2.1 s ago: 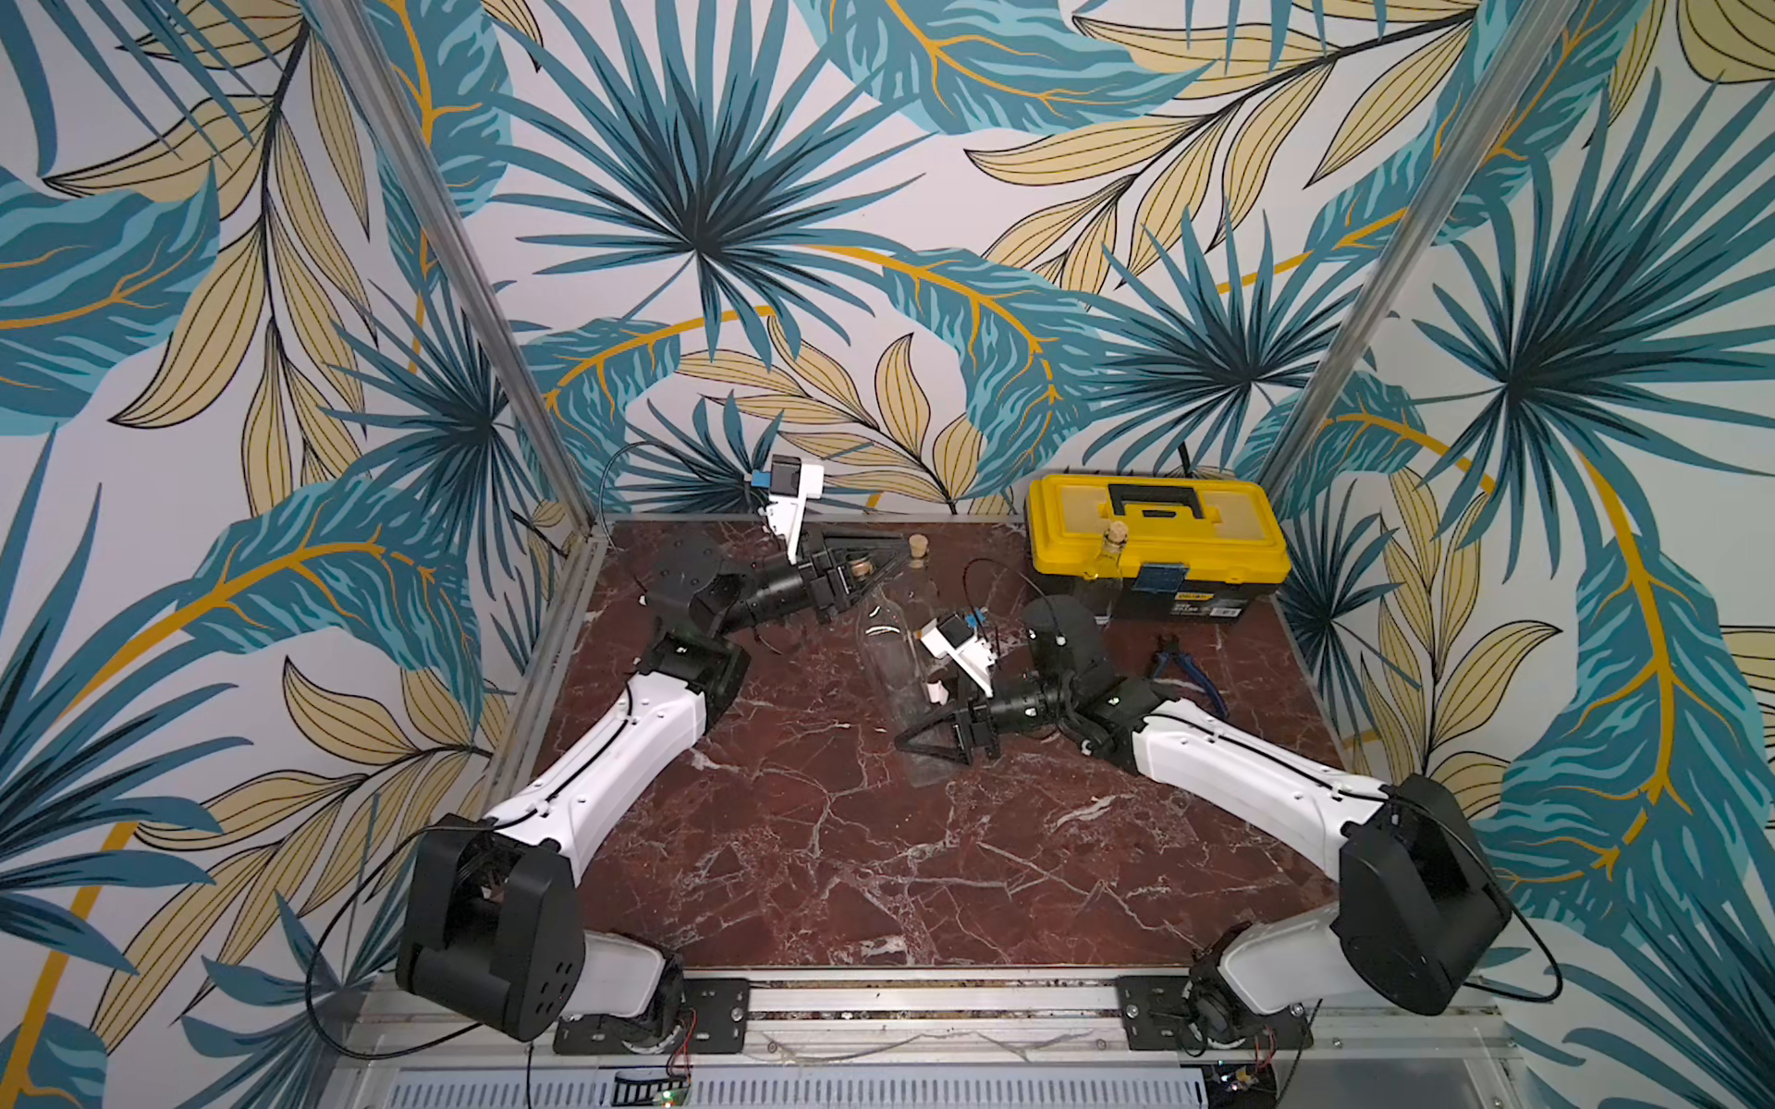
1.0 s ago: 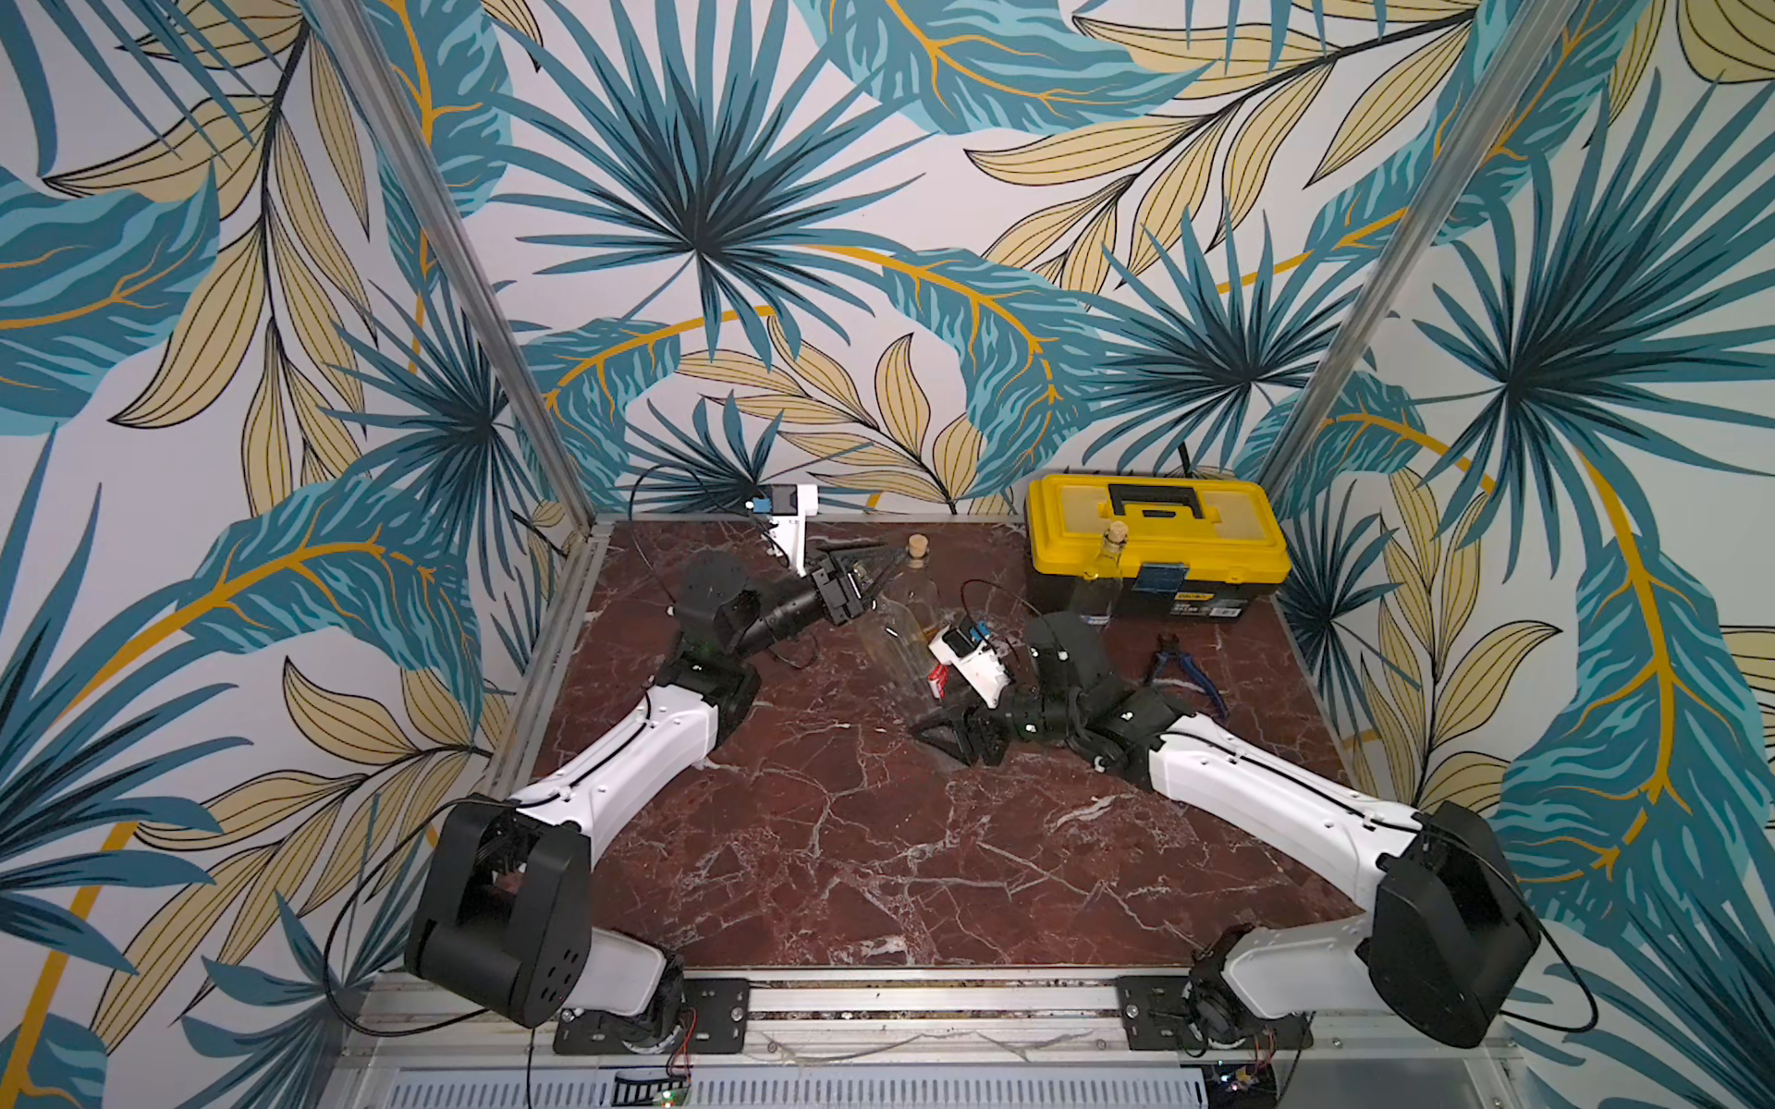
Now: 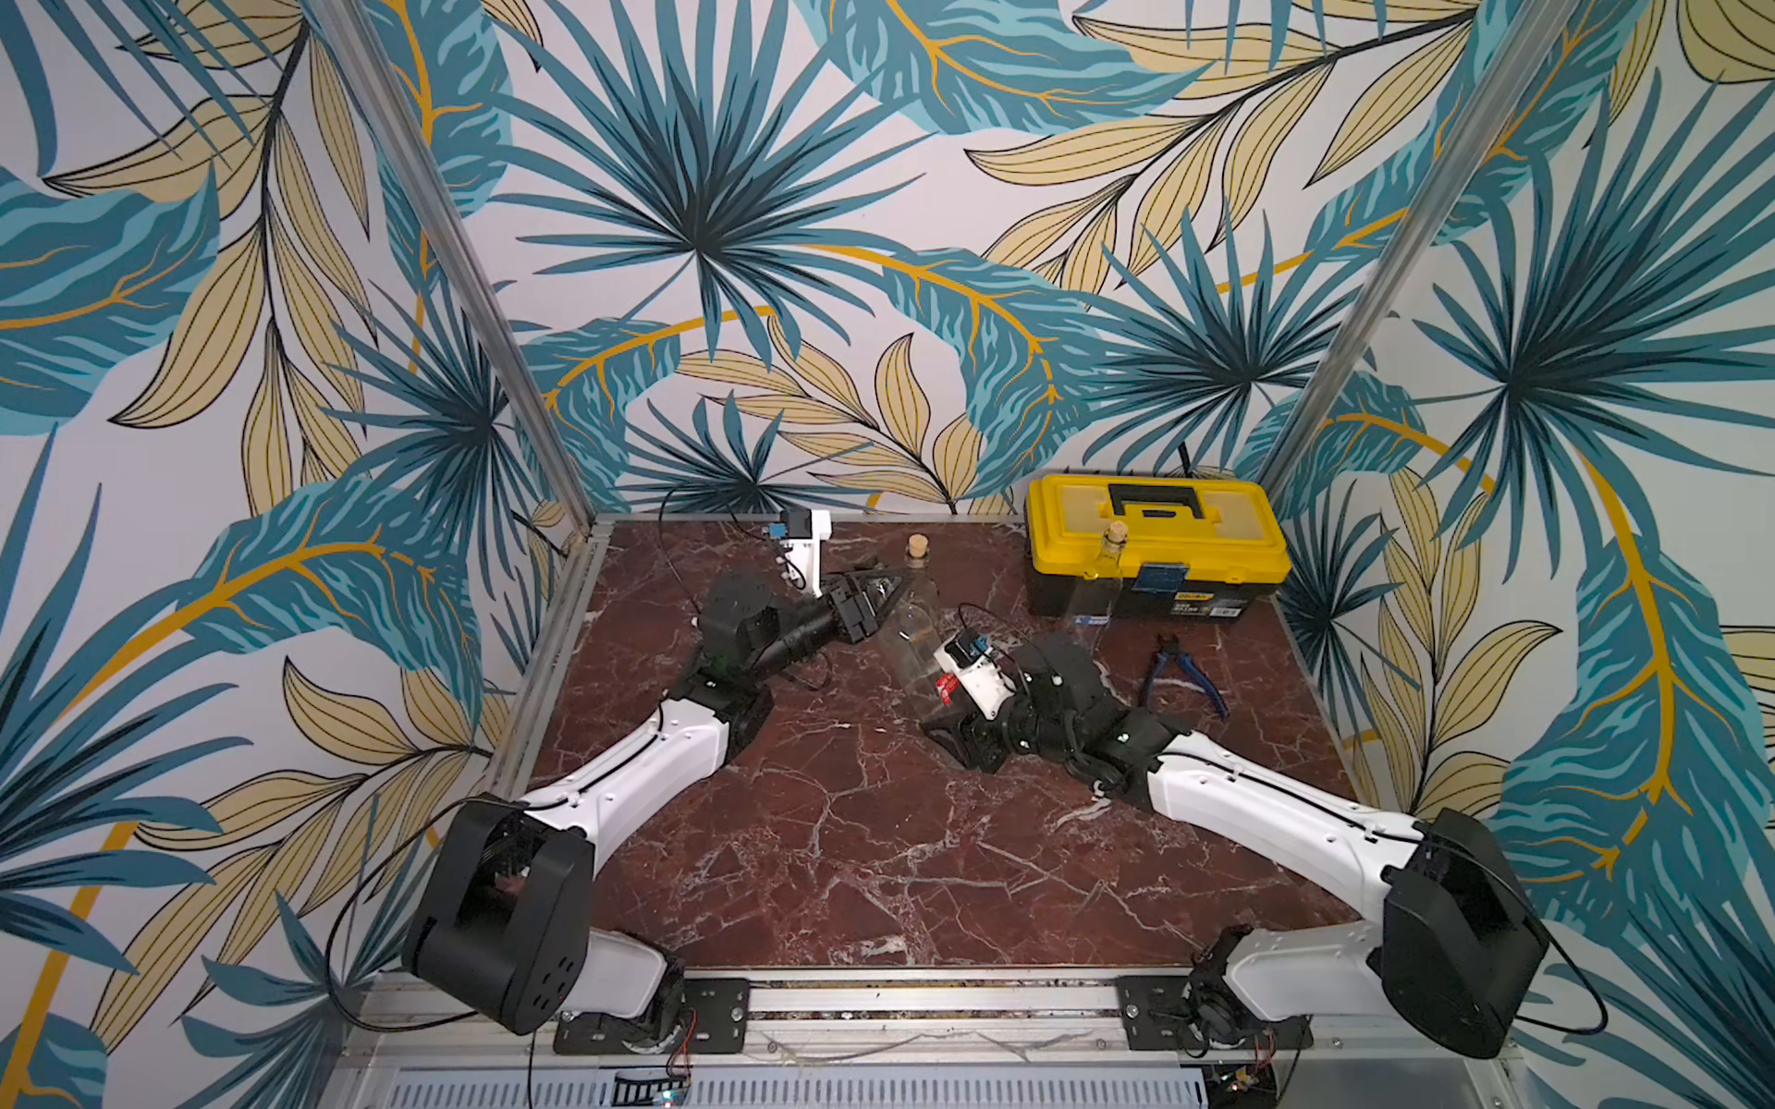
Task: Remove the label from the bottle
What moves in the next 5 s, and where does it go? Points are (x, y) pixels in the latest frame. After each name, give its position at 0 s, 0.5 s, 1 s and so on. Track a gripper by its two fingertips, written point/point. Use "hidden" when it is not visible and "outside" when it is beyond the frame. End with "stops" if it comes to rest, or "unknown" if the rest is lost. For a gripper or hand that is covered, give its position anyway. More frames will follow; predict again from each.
clear glass bottle with black cap: (913, 663) (913, 668) (905, 678) (893, 700) (878, 721) stops
red label: (946, 685) (943, 692) (934, 701) (916, 712) (898, 722) stops
robot's left gripper: (893, 574)/(910, 574) (889, 573)/(899, 572) (880, 582)/(890, 581) (850, 617)/(863, 614) (832, 628)/(847, 624) stops
robot's right gripper: (926, 727)/(950, 698) (923, 733)/(947, 702) (920, 741)/(944, 709) (904, 756)/(934, 712) (915, 764)/(938, 730) (892, 742)/(910, 720) (893, 749)/(907, 733) stops

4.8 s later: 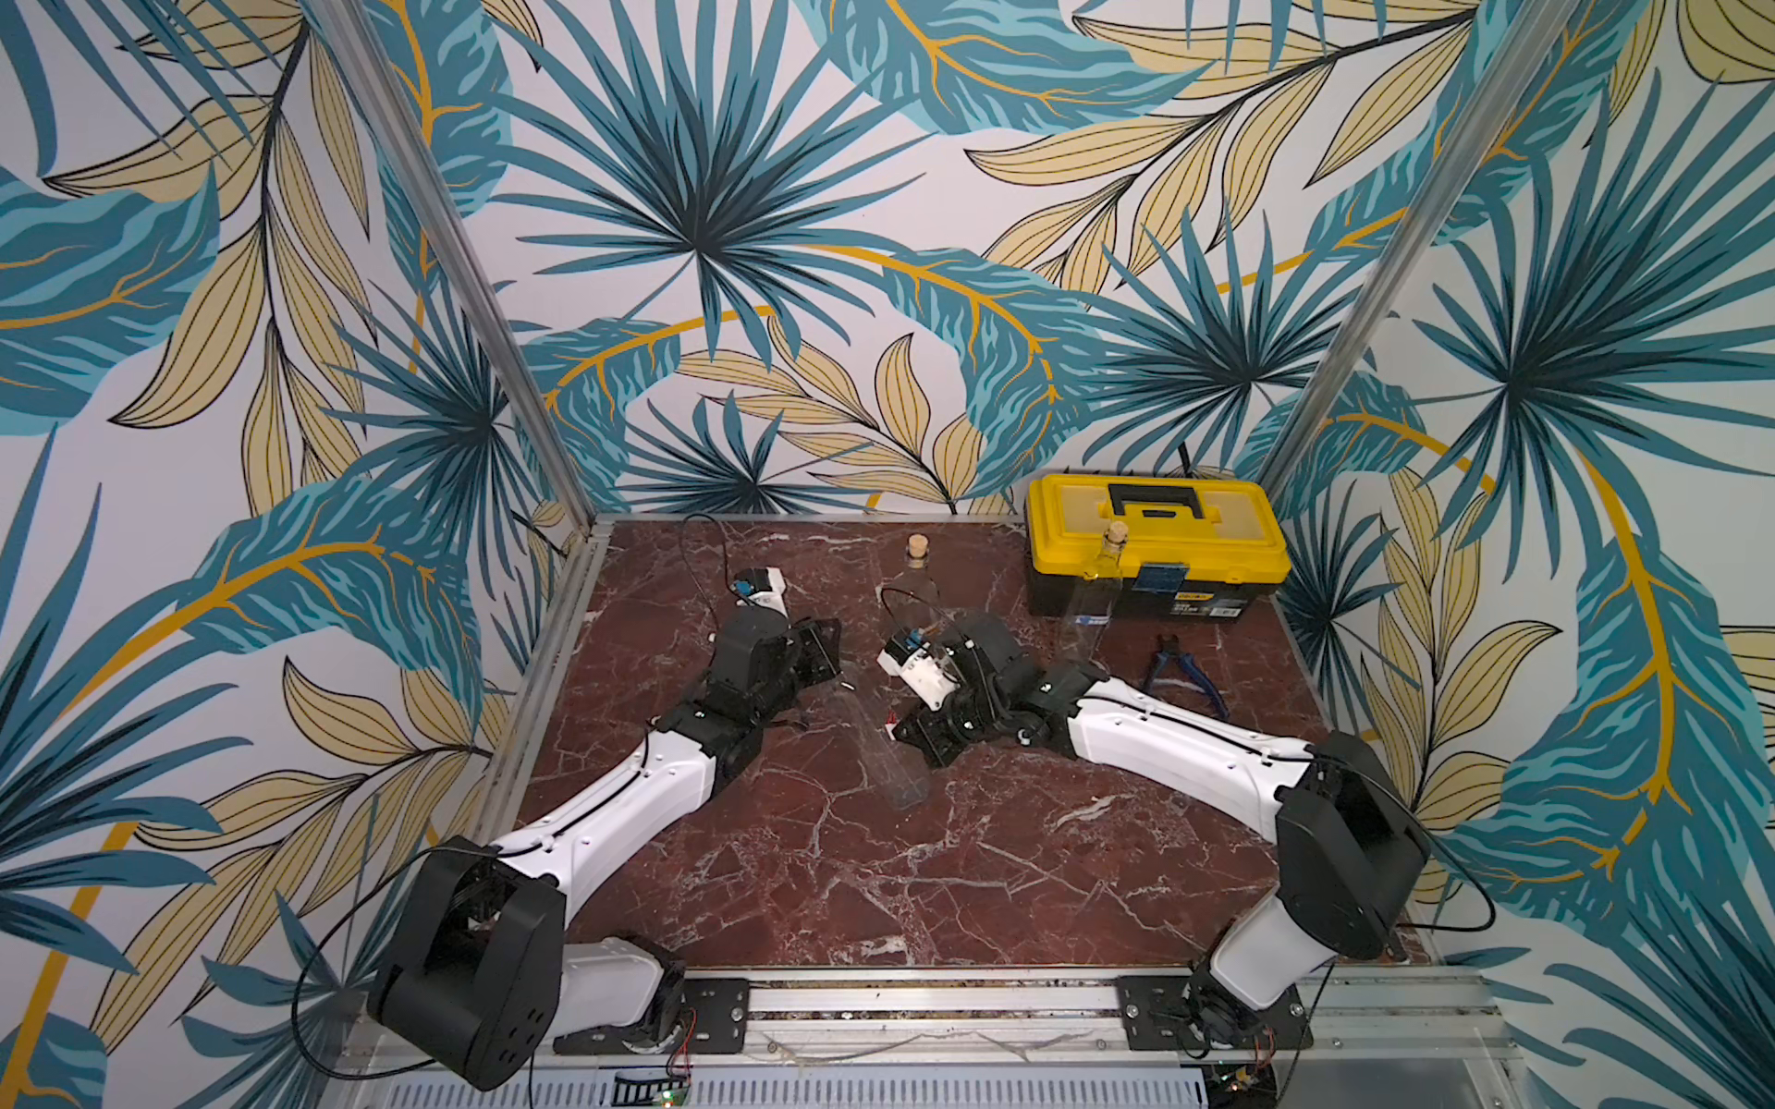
robot's right gripper: (896, 734)/(898, 732) (897, 736)/(901, 731) (901, 734)/(901, 734) (907, 733)/(907, 733) (910, 729)/(911, 729) (913, 726)/(913, 726) (915, 724)/(915, 724) (919, 720)/(919, 720) stops

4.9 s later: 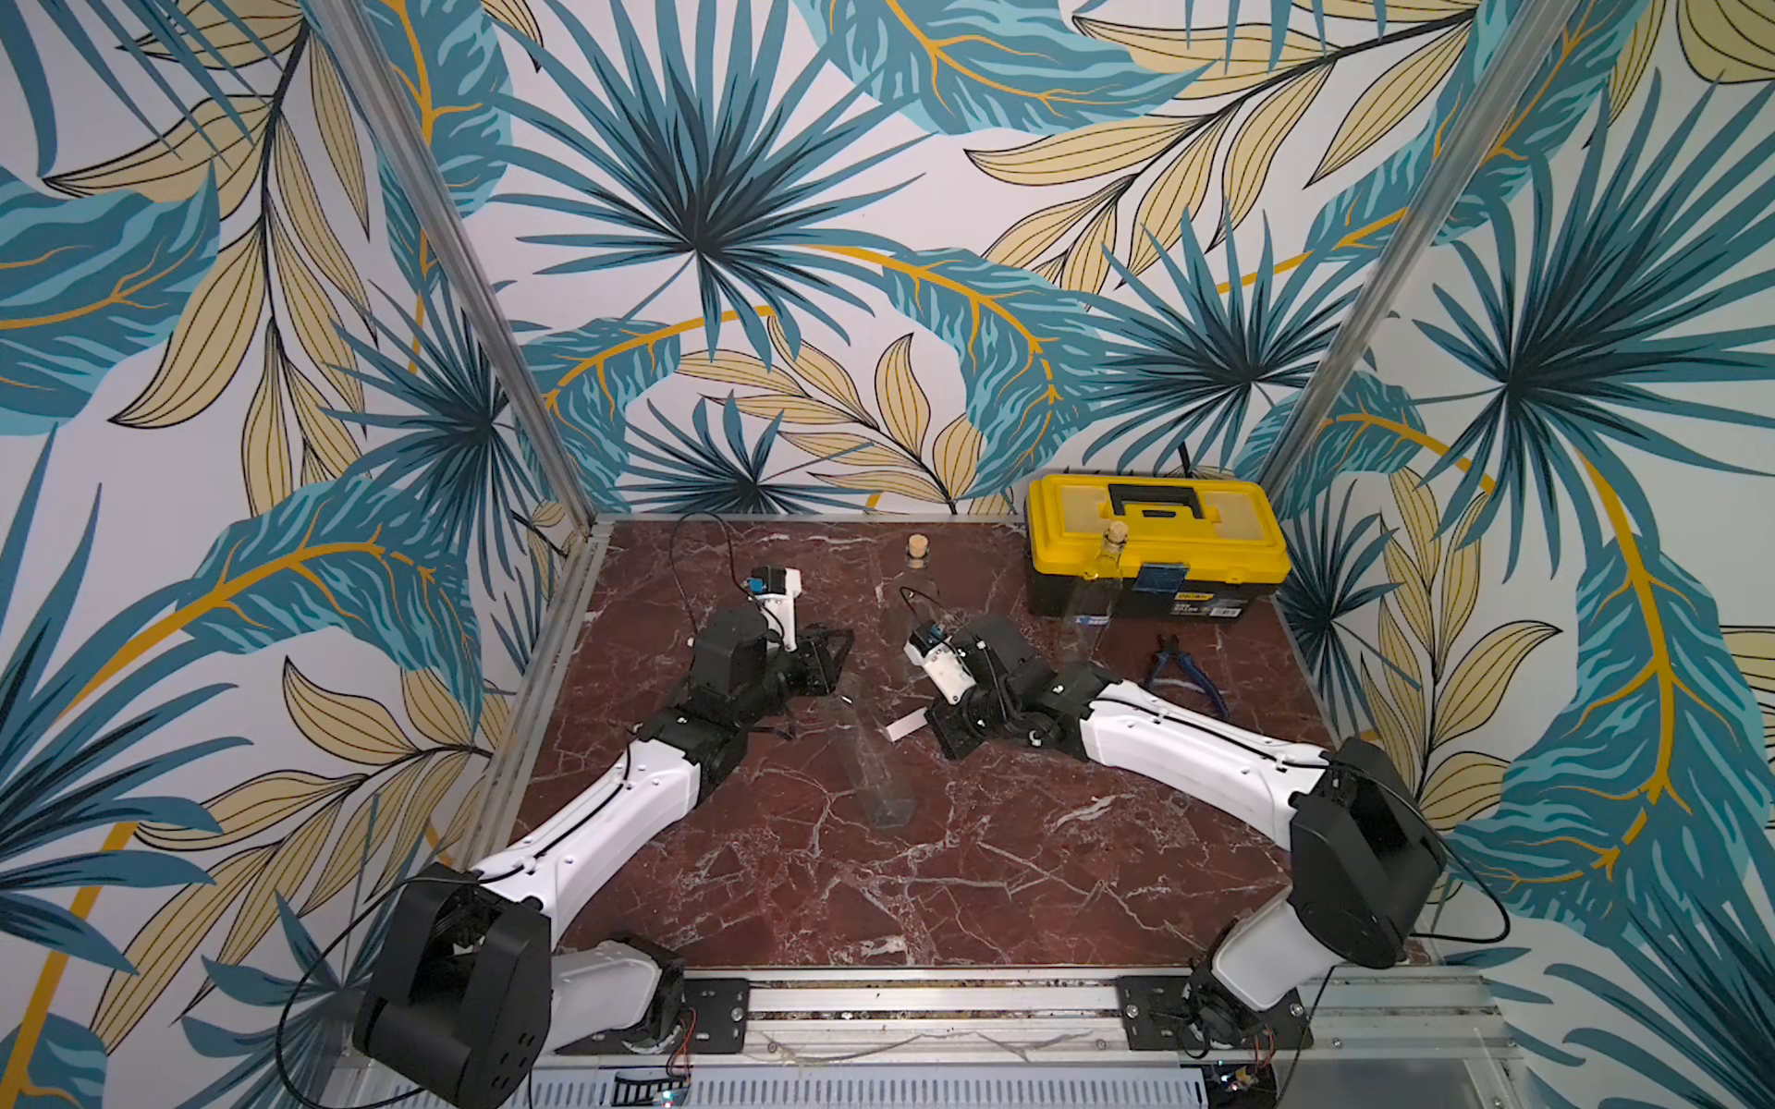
clear glass bottle with black cap: (865, 749) (864, 752) (861, 754) (825, 695) (790, 638) (777, 628) stops
robot's left gripper: (835, 636)/(850, 634) (837, 637)/(852, 636) (837, 637)/(852, 636) (799, 573)/(817, 573) (765, 518)/(784, 521) (745, 509)/(764, 510) (746, 528)/(765, 528) (738, 532)/(769, 533) (734, 535)/(773, 537) (730, 534)/(775, 536) (694, 524)/(746, 525)

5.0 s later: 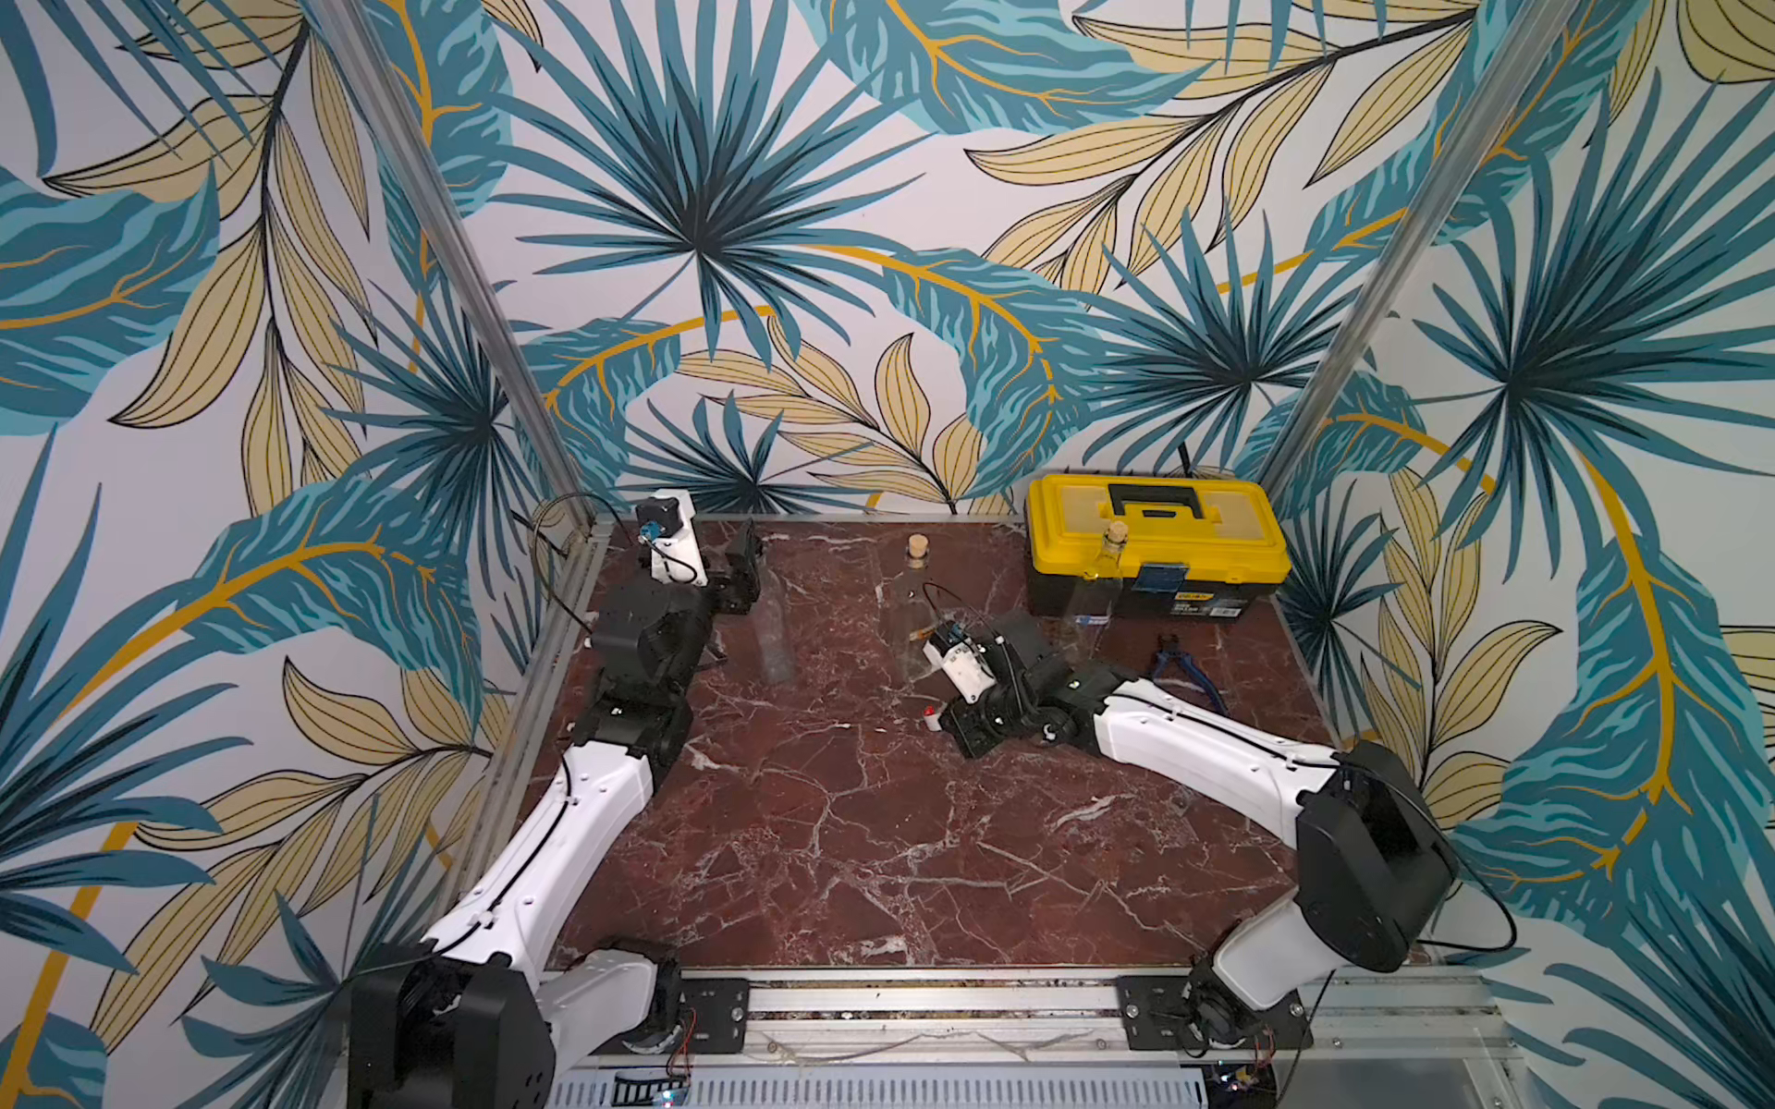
red label: (937, 721) (926, 757) (918, 768) (904, 768) (911, 773) (922, 761) (923, 766) (913, 798) stops
robot's left gripper: (695, 523)/(747, 524) (762, 575)/(810, 579) (847, 679)/(887, 687) (879, 716)/(915, 727) (872, 752)/(906, 764) (856, 731)/(893, 740) (886, 721)/(923, 732) (873, 710)/(911, 721) (851, 661)/(895, 671) (865, 582)/(914, 595) (860, 553)/(908, 565)
robot's right gripper: (941, 724)/(945, 721) (934, 760)/(967, 738) (925, 769)/(962, 746) (910, 768)/(945, 751) (900, 762)/(935, 752) (926, 739)/(964, 731) (925, 734)/(965, 729) (929, 735)/(969, 731) (954, 715)/(998, 704) (944, 700)/(986, 686) (946, 697)/(988, 682)

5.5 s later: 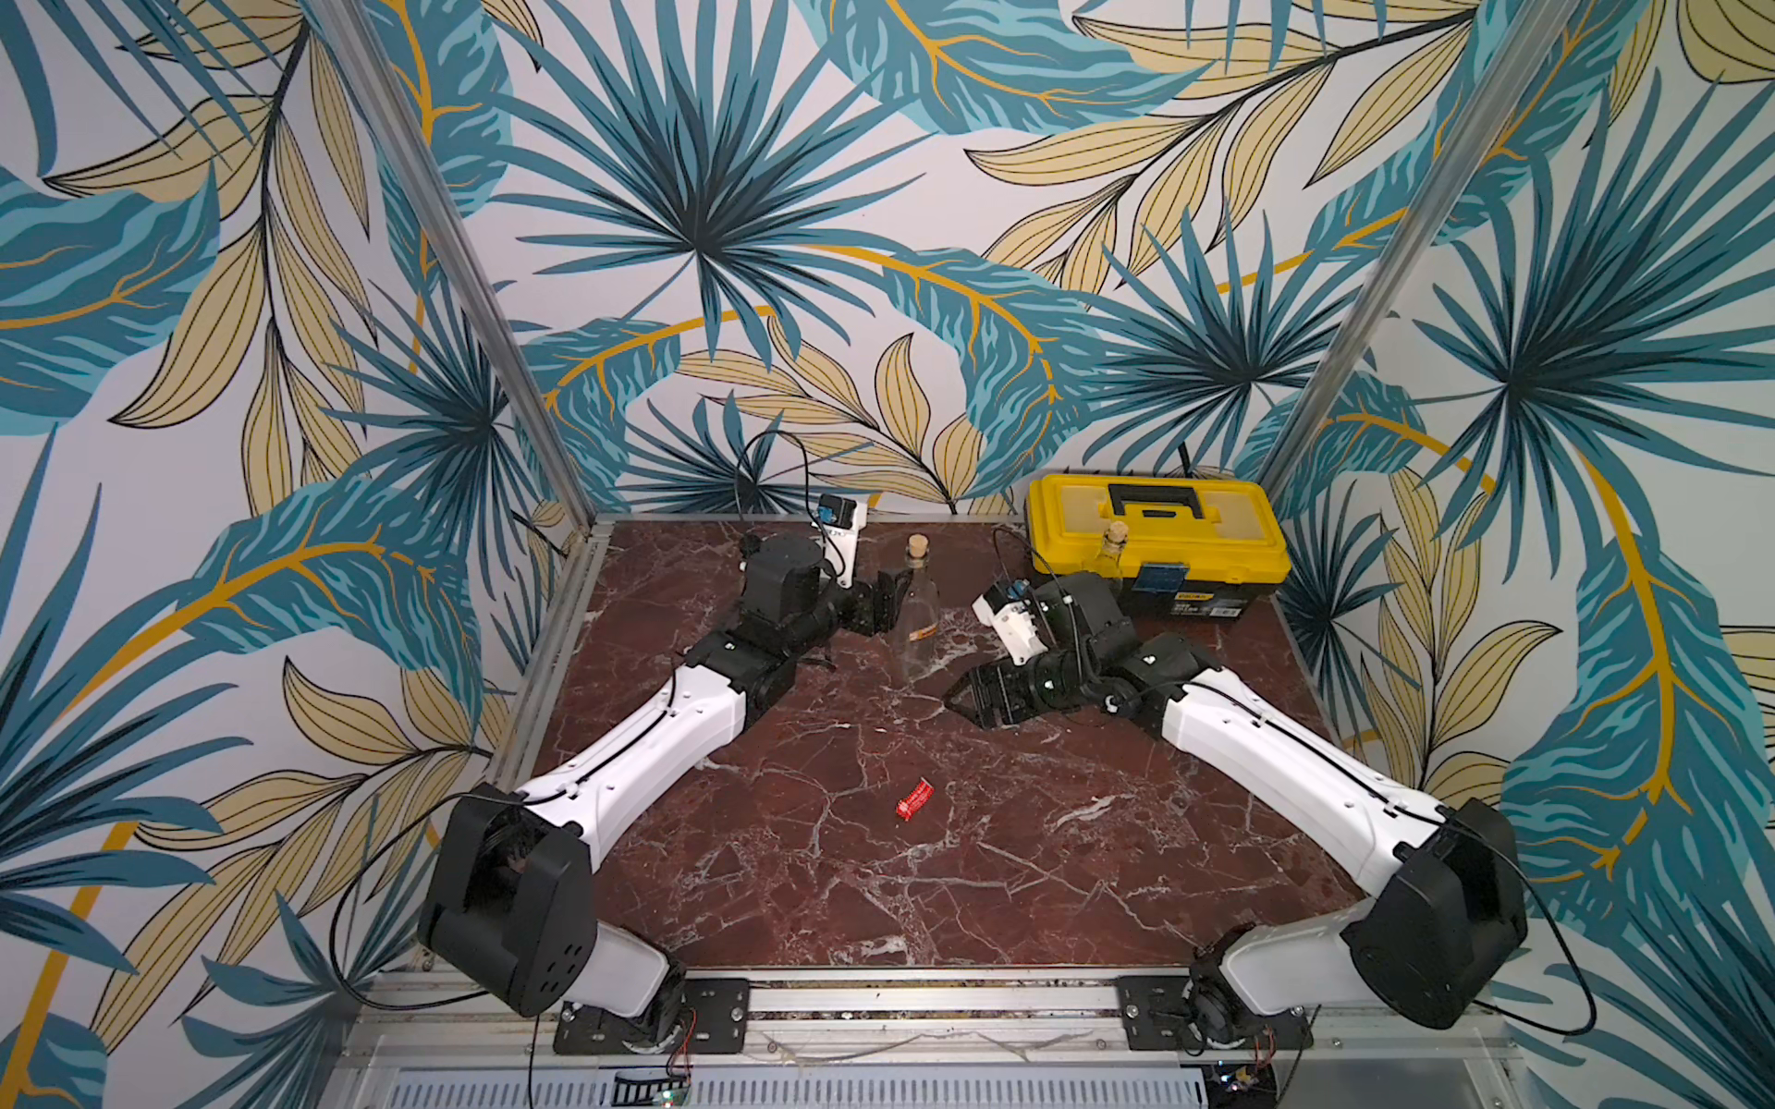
corked glass bottle with orange label: (915, 618) (915, 618) (915, 618) (915, 618) (915, 618) (915, 618) (915, 618) (913, 615) (913, 616) (913, 623) (901, 652)
robot's left gripper: (861, 561)/(908, 573) (861, 564)/(908, 577) (853, 559)/(899, 573) (873, 537)/(917, 557) (896, 530)/(936, 551) (907, 531)/(943, 551) (912, 525)/(945, 545) (919, 535)/(942, 549) (923, 537)/(937, 545) (911, 542)/(926, 546) (875, 561)/(892, 560)

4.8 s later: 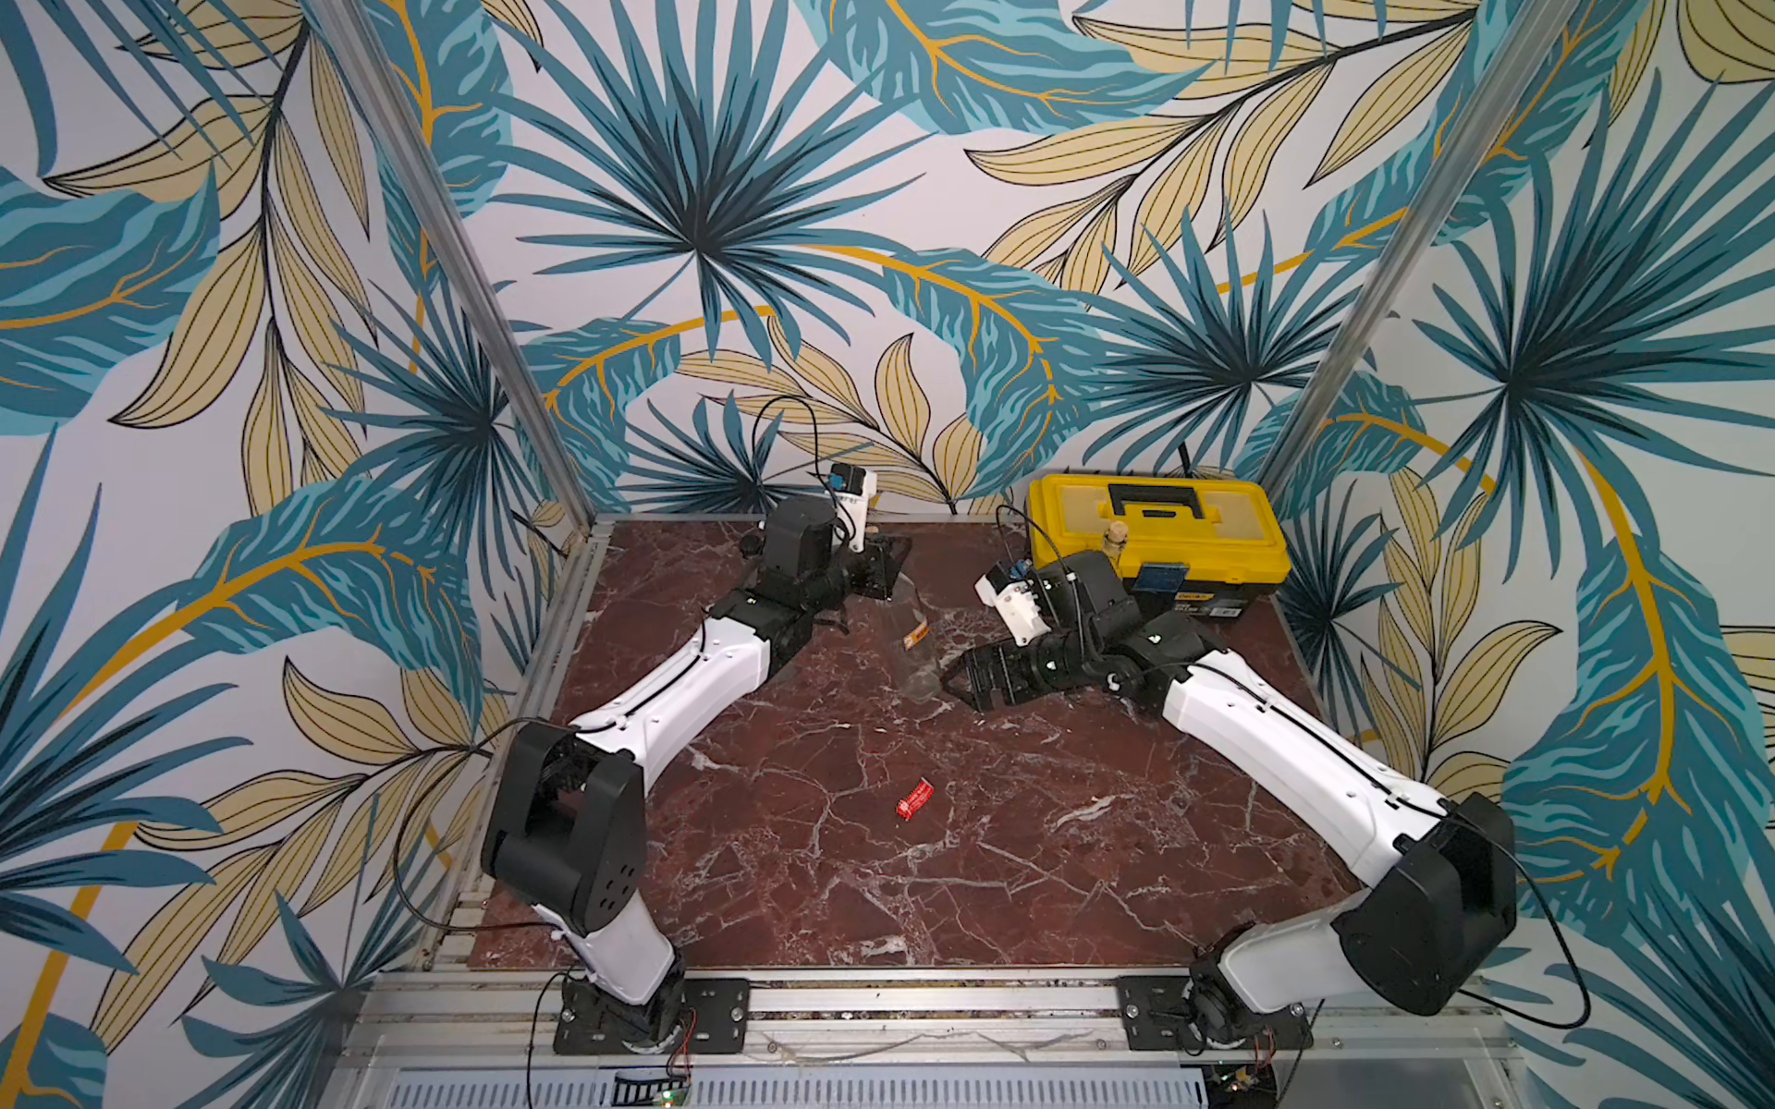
corked glass bottle with orange label: (907, 632) (893, 682) stops
robot's left gripper: (891, 541)/(907, 543) (864, 595)/(880, 592) (857, 611)/(874, 606) (851, 601)/(868, 597) stops
robot's right gripper: (944, 683)/(997, 664) (934, 691)/(963, 677) (911, 696)/(937, 679) (903, 703)/(928, 684) (894, 700)/(914, 683) (883, 703)/(902, 687) (885, 704)/(900, 691) (886, 700)/(898, 690) stops

